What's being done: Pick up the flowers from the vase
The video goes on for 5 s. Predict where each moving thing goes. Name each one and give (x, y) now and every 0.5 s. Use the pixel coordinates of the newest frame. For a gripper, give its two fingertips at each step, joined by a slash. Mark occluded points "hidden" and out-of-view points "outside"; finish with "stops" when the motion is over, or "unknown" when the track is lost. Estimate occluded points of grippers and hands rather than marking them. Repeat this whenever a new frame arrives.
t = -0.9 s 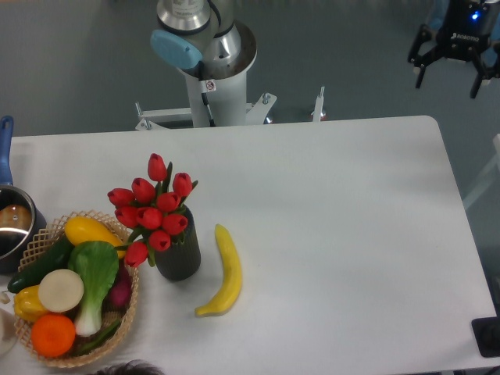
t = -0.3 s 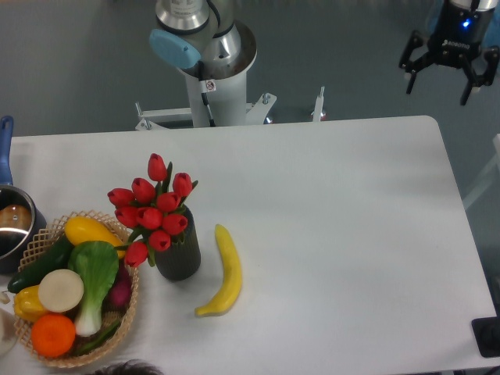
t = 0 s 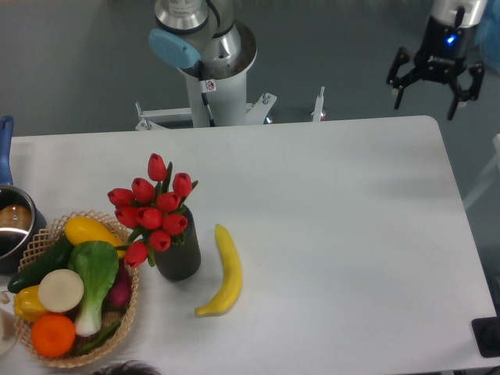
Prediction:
gripper: (447, 116)/(398, 107) (421, 139)/(374, 128) (378, 162)/(332, 144) (292, 194)/(252, 165) (249, 200)/(213, 167) (220, 212)/(191, 176) (203, 227)/(177, 190) (191, 232)/(166, 193) (173, 237)/(150, 196) (166, 232)/(152, 208) (166, 230)/(154, 211)

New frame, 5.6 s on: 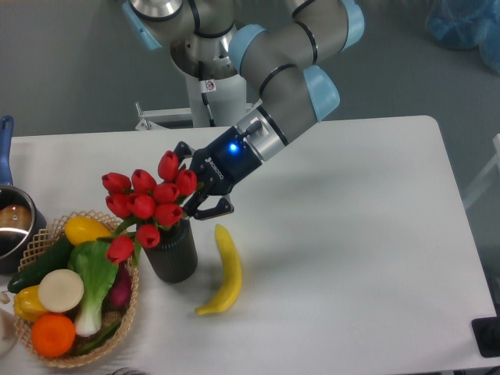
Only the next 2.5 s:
red tulip bouquet: (149, 209) (139, 182) (134, 140) (169, 100) (294, 93) (391, 87)
gripper: (169, 223)/(155, 203) (155, 202)/(141, 181) (147, 169)/(131, 148) (167, 126)/(148, 106) (299, 116)/(272, 101) (410, 113)/(382, 105)

